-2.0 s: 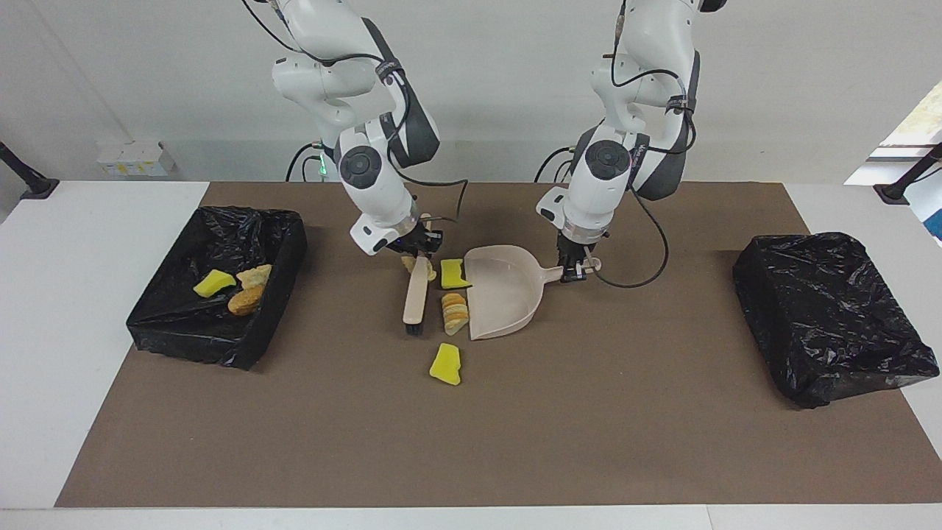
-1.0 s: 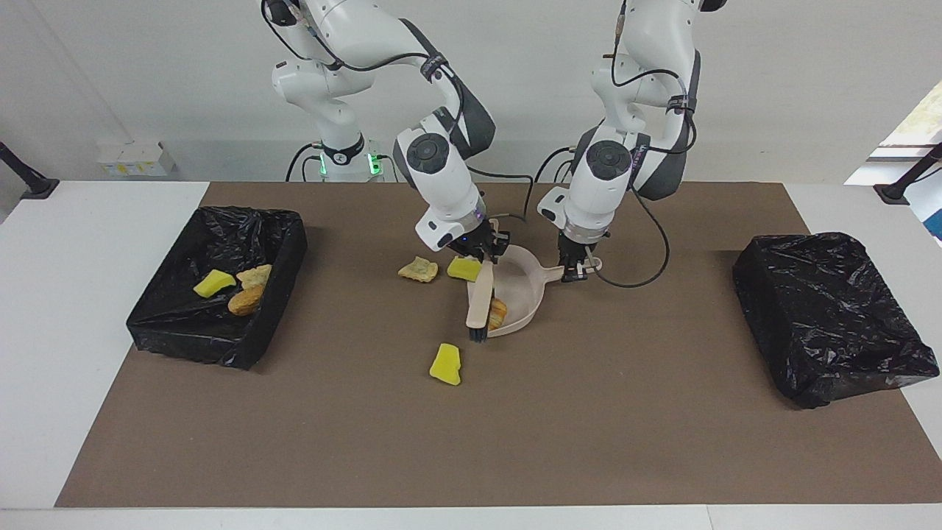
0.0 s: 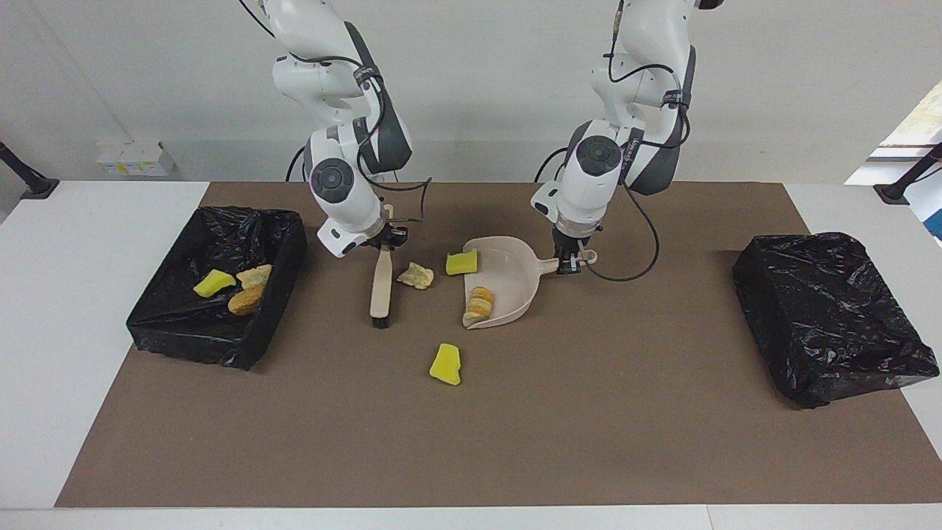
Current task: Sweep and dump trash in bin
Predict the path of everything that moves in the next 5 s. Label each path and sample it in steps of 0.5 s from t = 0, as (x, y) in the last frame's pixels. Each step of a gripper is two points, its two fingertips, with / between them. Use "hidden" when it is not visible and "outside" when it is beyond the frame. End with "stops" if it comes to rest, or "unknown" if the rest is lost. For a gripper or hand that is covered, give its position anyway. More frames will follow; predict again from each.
beige hand brush: (381, 283) (414, 286) (451, 287) (460, 289) (416, 294) (394, 311) (418, 335) (438, 331) (474, 308) (480, 298) (476, 286)
beige dustpan: (503, 278) (492, 275) (492, 275) (497, 282) (513, 300) (524, 318) (523, 326) (521, 327) stops
rectangular yellow sponge piece: (462, 262) (451, 259) (473, 260) (483, 263) (497, 279) (506, 294) stops
irregular yellow sponge piece: (446, 364) (446, 364) (446, 364) (446, 364) (446, 364) (447, 363) (449, 362) (464, 355) (493, 341) (499, 337) (503, 332)
striped bread roll: (478, 305) (470, 302) (484, 304) (493, 309) (514, 328) (532, 345) (534, 352) (533, 354) (527, 356) stops
pale bread chunk: (415, 275) (434, 278) (476, 280) (493, 287) (511, 304) (525, 321) (525, 329) (525, 329) (523, 328) (525, 328) (531, 328)
robot's left gripper: (558, 262)/(561, 274) (545, 254)/(548, 265) (544, 258)/(548, 268) (557, 267)/(561, 278) (569, 275)/(574, 286) (578, 280)/(586, 292) (576, 287)/(583, 299) (575, 286)/(582, 298) (569, 294)/(576, 305) (566, 298)/(572, 309) (584, 301)/(591, 313)
robot's right gripper: (382, 247)/(392, 247) (415, 253)/(425, 253) (463, 254)/(473, 253) (442, 249)/(453, 249) (402, 259)/(412, 257) (367, 274)/(378, 272) (392, 301)/(403, 299) (446, 287)/(457, 285) (477, 267)/(488, 267) (473, 249)/(484, 249) (447, 233)/(459, 233)

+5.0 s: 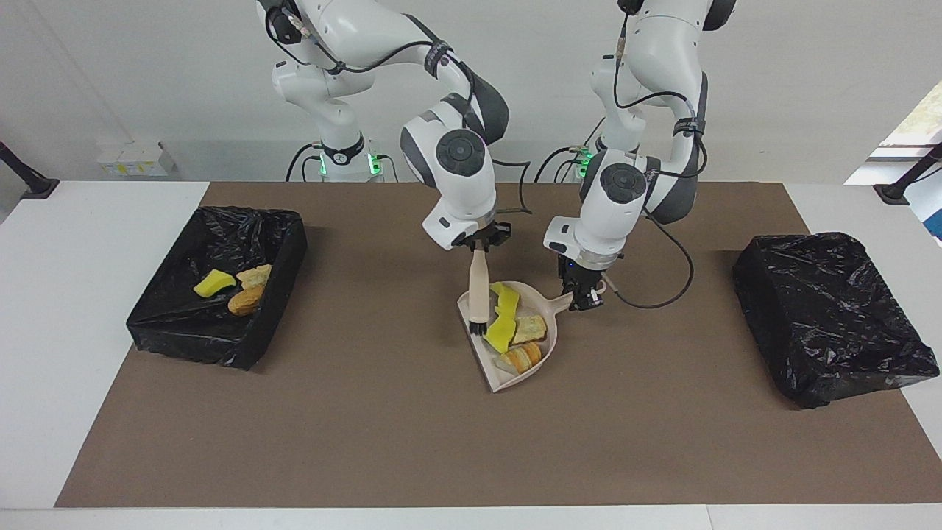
beige hand brush: (478, 287) (437, 267) (438, 264) (492, 234) stops
beige dustpan: (512, 331) (571, 324) (606, 315) (703, 268) (773, 253) (832, 245) (860, 263) (886, 271) (910, 257) (911, 255) (851, 275)
rectangular yellow sponge piece: (505, 300) (562, 290) (596, 280) (688, 239) (755, 225) (806, 221) (815, 244) (823, 262) (831, 269) stops
irregular yellow sponge piece: (500, 333) (557, 327) (593, 318) (690, 271) (758, 256) (806, 251) (798, 276) (792, 294) stops
striped bread roll: (518, 358) (576, 355) (613, 348) (709, 302) (782, 285) (832, 280) (823, 309) (817, 331) stops
pale bread chunk: (528, 328) (586, 323) (622, 315) (717, 273) (788, 257) (838, 251) (829, 278) (823, 298) stops
robot's left gripper: (582, 301)/(589, 313) (633, 293)/(640, 306) (702, 278)/(709, 291) (782, 250)/(790, 263) (860, 229)/(870, 242) (911, 217)/(921, 230) (941, 239)/outside outside outside outside (854, 249)/(864, 263)
robot's right gripper: (448, 233)/(459, 233) (435, 231)/(446, 232) (461, 220)/(471, 220) (492, 202)/(502, 202) (492, 203)/(501, 203) (490, 206)/(500, 206) (481, 217)/(502, 218) (422, 196)/(463, 199) (349, 185)/(395, 187) (303, 189)/(355, 194) (291, 192)/(344, 194)

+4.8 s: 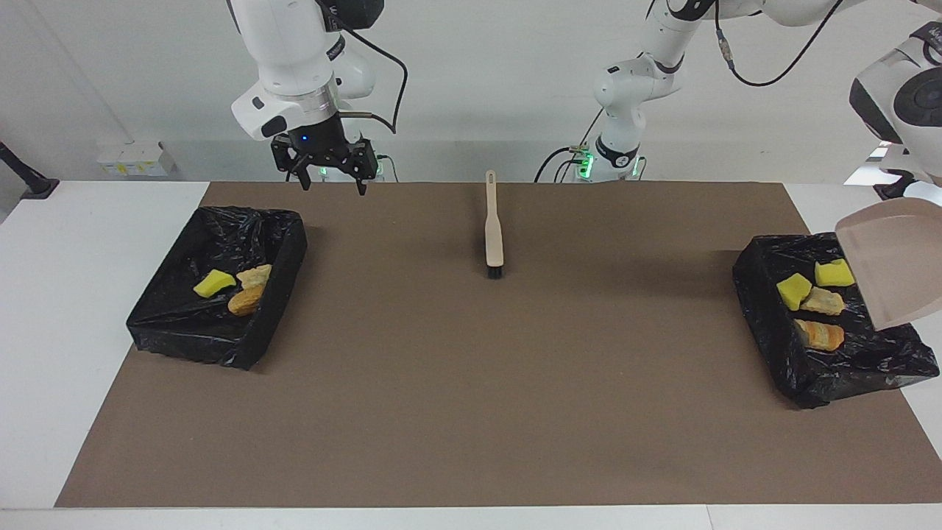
beige dustpan: (901, 259) (799, 291) (686, 323) (584, 348) (530, 363) (508, 370) stops
robot's left gripper: (906, 236)/(916, 251) (800, 257)/(813, 268) (683, 266)/(699, 273) (564, 286)/(580, 289) (504, 310)/(518, 311) (509, 306)/(539, 305) (594, 301)/(639, 298) (690, 271)/(739, 273) (717, 234)/(768, 240) (717, 226)/(768, 232) (721, 207)/(773, 213)
robot's right gripper: (291, 193)/(343, 196) (291, 193)/(344, 194) (284, 194)/(337, 196) (260, 196)/(312, 200) (236, 197)/(287, 204) stops

